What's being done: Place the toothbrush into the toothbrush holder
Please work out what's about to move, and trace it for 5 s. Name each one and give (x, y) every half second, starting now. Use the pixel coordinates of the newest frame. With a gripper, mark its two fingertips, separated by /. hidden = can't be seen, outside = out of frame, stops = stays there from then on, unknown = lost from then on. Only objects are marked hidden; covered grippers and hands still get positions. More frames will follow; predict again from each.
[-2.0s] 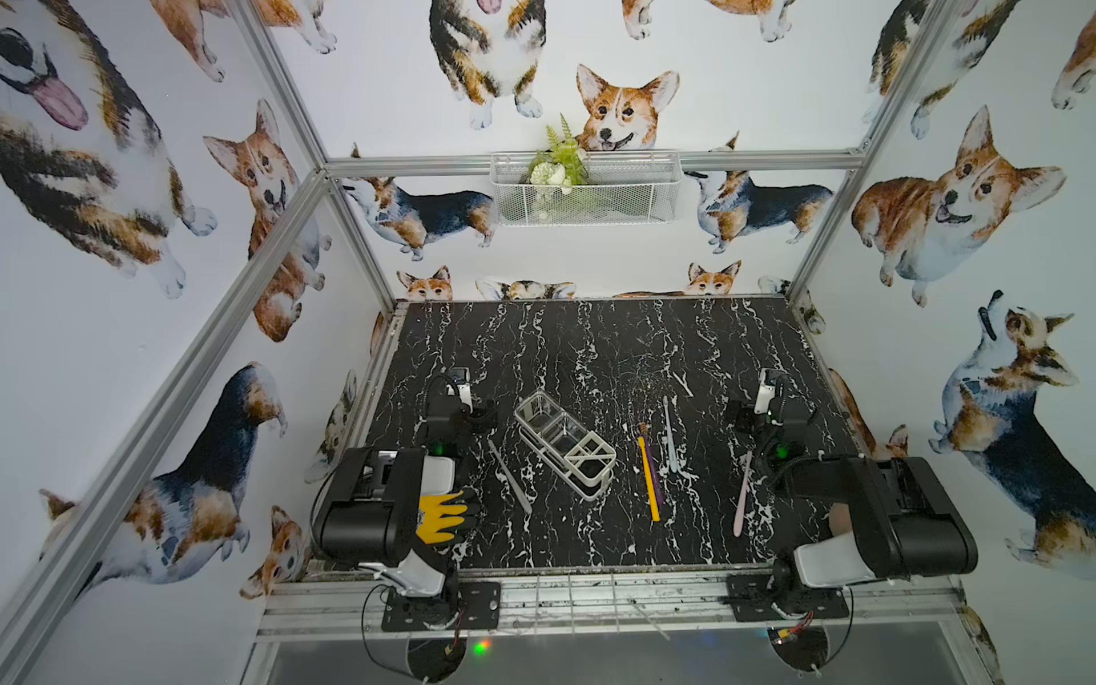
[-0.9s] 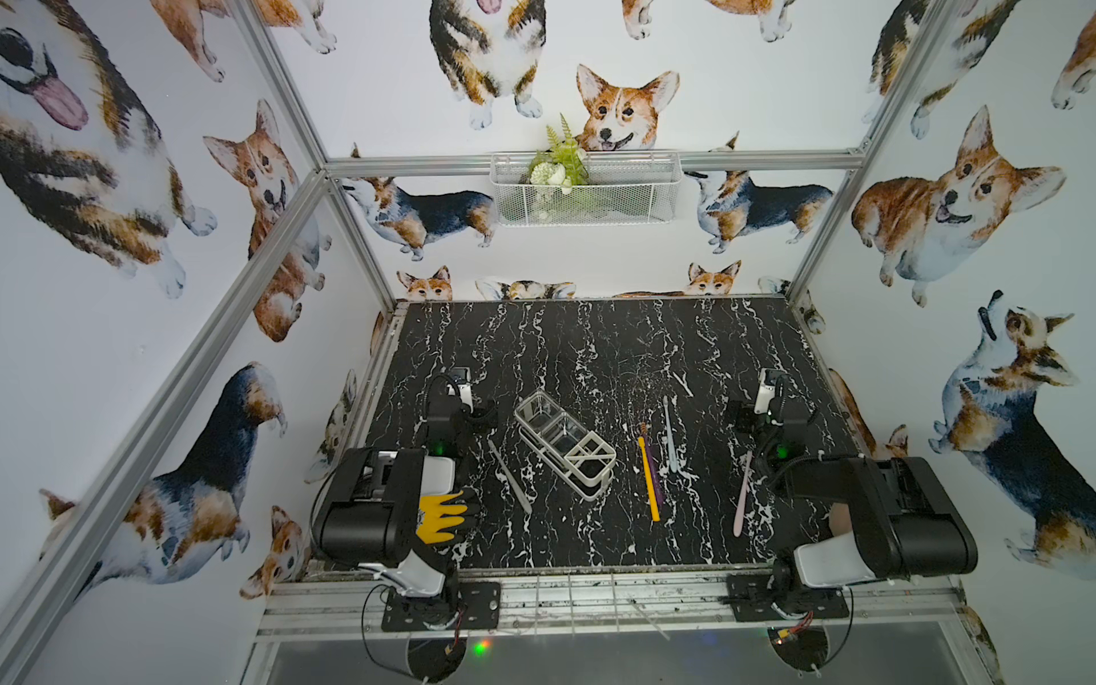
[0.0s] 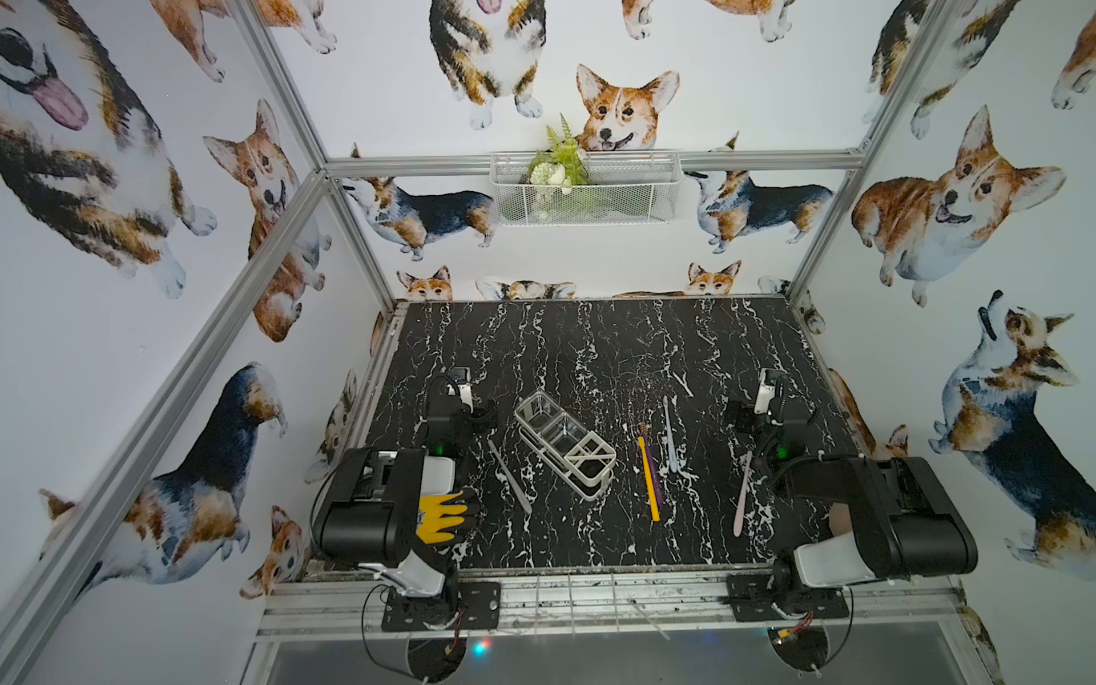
light blue toothbrush: (670, 435) (670, 435) (670, 435) (670, 435) (670, 435) (670, 435) (670, 435) (670, 435) (674, 441) (657, 426) (642, 426)
left gripper: (449, 392)/(486, 392) (449, 392)/(486, 392) (449, 392)/(486, 392) (447, 390)/(485, 390) (432, 366)/(471, 366) (482, 391)/(508, 388) (524, 417)/(546, 411) (530, 422)/(551, 417) (552, 405)/(572, 400) (607, 399)/(625, 390) (638, 400)/(650, 389)
right gripper: (735, 396)/(772, 396) (735, 396)/(772, 396) (735, 396)/(772, 396) (735, 394)/(773, 394) (742, 368)/(776, 365) (696, 401)/(719, 389) (663, 442)/(681, 435) (662, 438)/(676, 435) (668, 437)/(675, 434) (652, 421)/(658, 416) (638, 418)/(642, 412)

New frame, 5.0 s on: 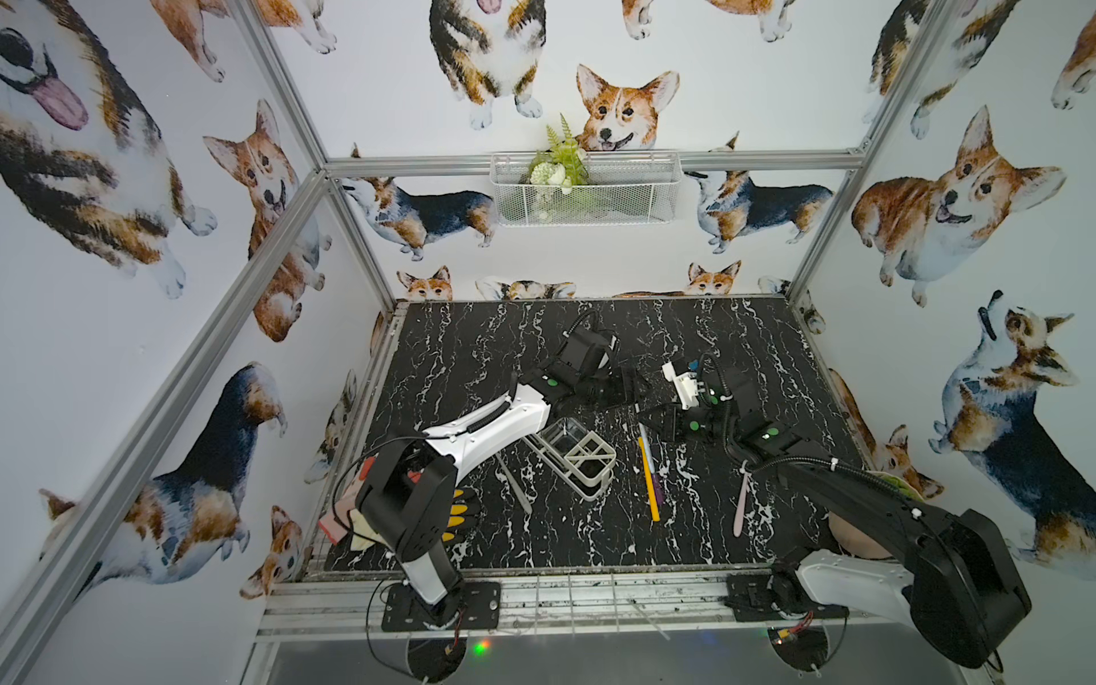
light blue toothbrush: (642, 426) (639, 425) (605, 402) (563, 408) (565, 422) (571, 438) (573, 449) (578, 456) stops
left gripper: (639, 401)/(651, 389) (632, 396)/(639, 390) (599, 378)/(606, 375) (558, 389)/(565, 387) (561, 407)/(568, 406) (566, 426)/(573, 424) (556, 433)/(576, 428) (544, 425)/(573, 419) stops
right gripper: (639, 418)/(642, 413) (634, 421)/(637, 409) (642, 430)/(647, 413) (639, 452)/(646, 437) (634, 461)/(641, 444) (635, 466)/(642, 449) (639, 470)/(646, 454) (653, 482)/(661, 466) (650, 475)/(664, 466) stops

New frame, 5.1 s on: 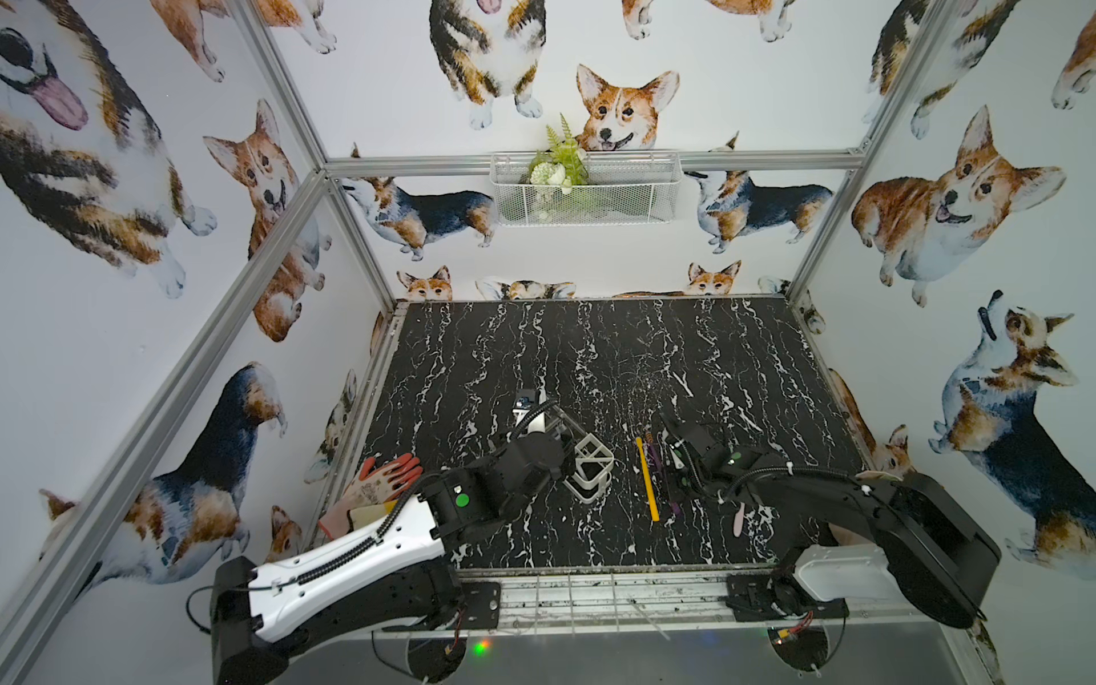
purple toothbrush: (659, 469) (671, 453) (662, 445) (655, 440) (649, 440) (643, 445) (614, 440) (584, 429) (574, 422) (581, 418) (586, 420)
left gripper: (539, 430)/(570, 425) (590, 421)/(616, 415) (634, 415)/(656, 406) (640, 420)/(660, 411) (636, 420)/(653, 414) (635, 420)/(644, 415) (605, 415)/(612, 412) (577, 411)/(584, 409) (569, 410)/(576, 408) (577, 407)/(584, 405) (583, 409)/(589, 408)

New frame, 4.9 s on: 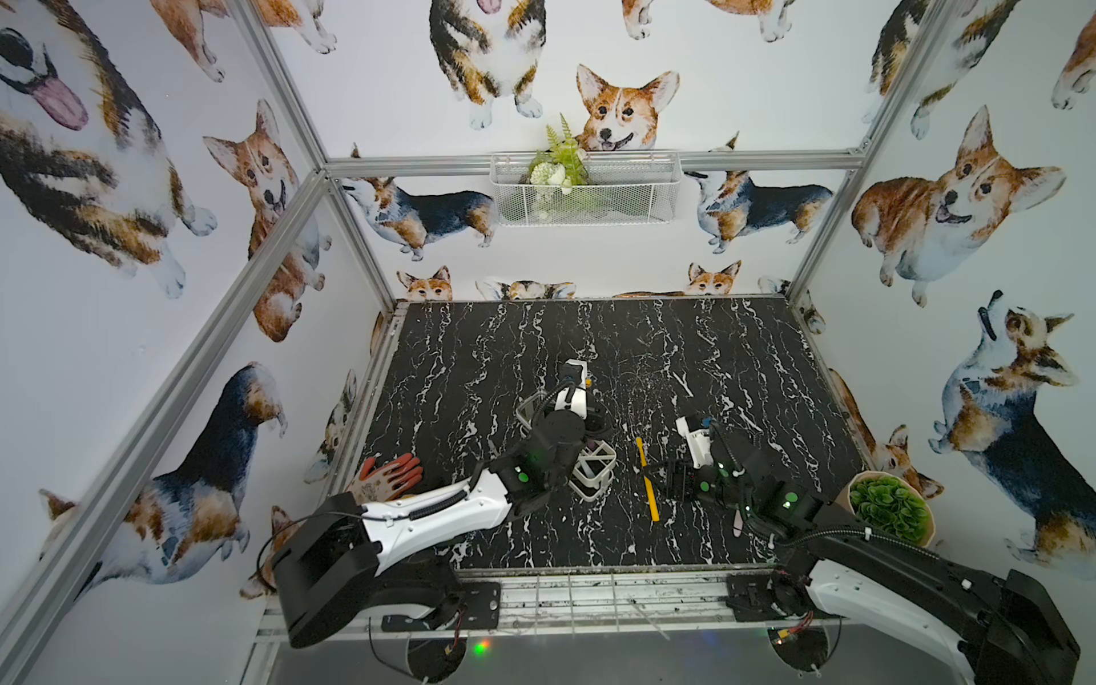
yellow toothbrush: (647, 479) (647, 479) (647, 479) (647, 479) (647, 479) (652, 482) (660, 485) (651, 467) (638, 452) (617, 439) (578, 420)
left gripper: (582, 406)/(589, 404) (583, 419)/(590, 418) (581, 429)/(600, 428) (580, 427)/(610, 427) (578, 423)/(609, 422) (568, 426)/(597, 423) (566, 420)/(594, 416) (588, 411)/(610, 405) (610, 413)/(627, 407) (602, 411)/(615, 407) (571, 402)/(580, 400)
right gripper: (647, 479)/(652, 464) (649, 483)/(654, 468) (652, 487)/(657, 471) (651, 492)/(659, 477) (645, 494)/(657, 482) (647, 488)/(658, 483) (657, 489)/(663, 485) (647, 474)/(652, 469) (632, 460)/(637, 454) (628, 461)/(633, 453) (636, 469)/(641, 458)

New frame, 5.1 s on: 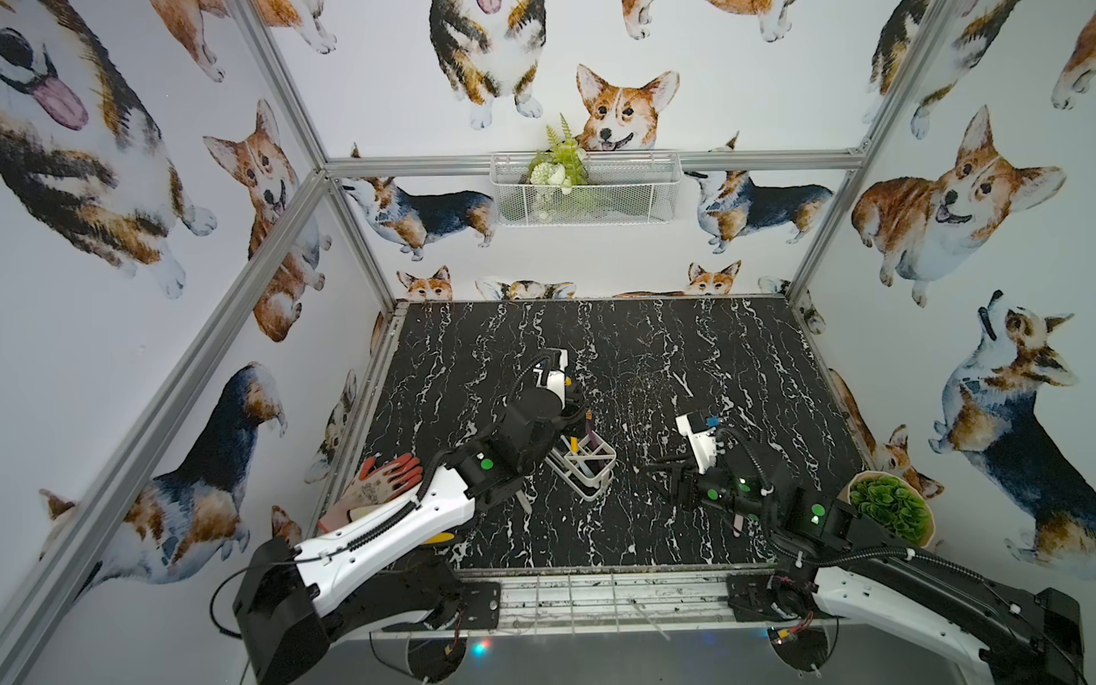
yellow toothbrush: (570, 416) (573, 413) (572, 412) (582, 428) (580, 439) (578, 448) (574, 453) stops
left gripper: (565, 401)/(574, 399) (567, 401)/(574, 399) (564, 400)/(571, 398) (574, 416)/(581, 413) (574, 428)/(581, 426) (572, 438)/(581, 437) (562, 440)/(582, 440) (542, 429)/(572, 427) (542, 415)/(570, 410) (559, 425)/(581, 417) (554, 436)/(576, 428)
right gripper: (637, 471)/(642, 459) (631, 477)/(636, 467) (626, 479)/(631, 471) (625, 479)/(630, 473) (626, 480)/(630, 474) (627, 481)/(630, 474) (627, 482)/(631, 474) (630, 483)/(634, 474) (633, 483)/(638, 473) (615, 474)/(621, 468) (611, 475)/(616, 468)

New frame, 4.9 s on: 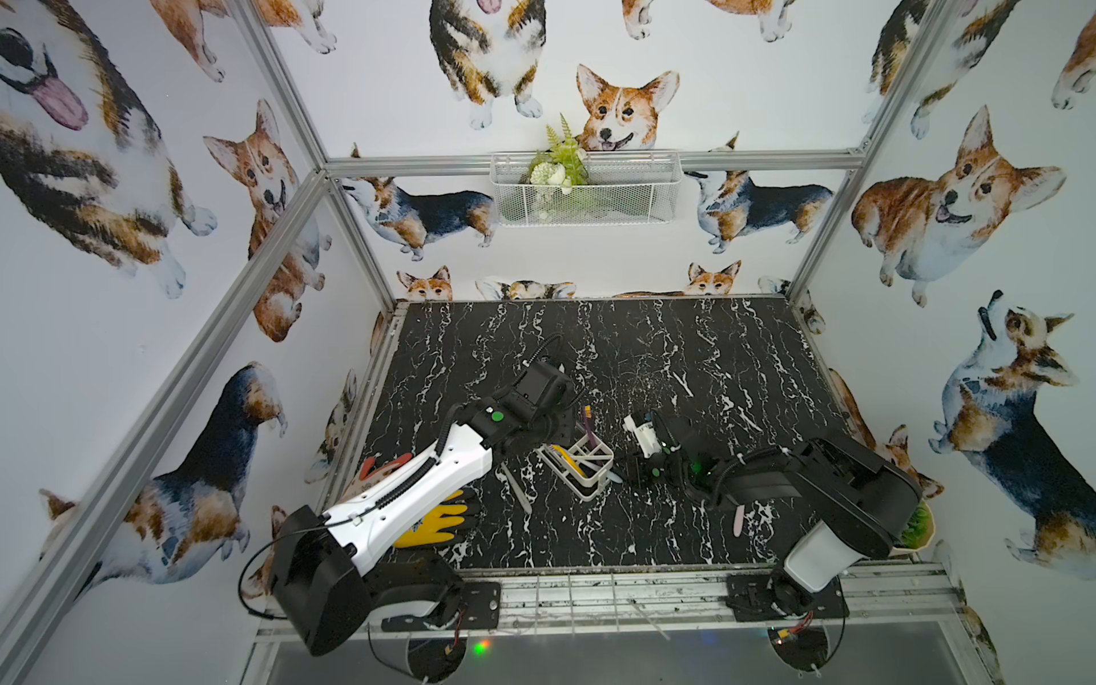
left gripper: (555, 435)/(577, 426) (551, 442)/(574, 433) (555, 444)/(577, 432) (561, 441)/(580, 429) (558, 436)/(576, 427) (557, 440)/(577, 433) (568, 451)/(588, 444) (578, 460)/(600, 453) (578, 461)/(600, 454) (556, 435)/(579, 428) (547, 444)/(568, 437)

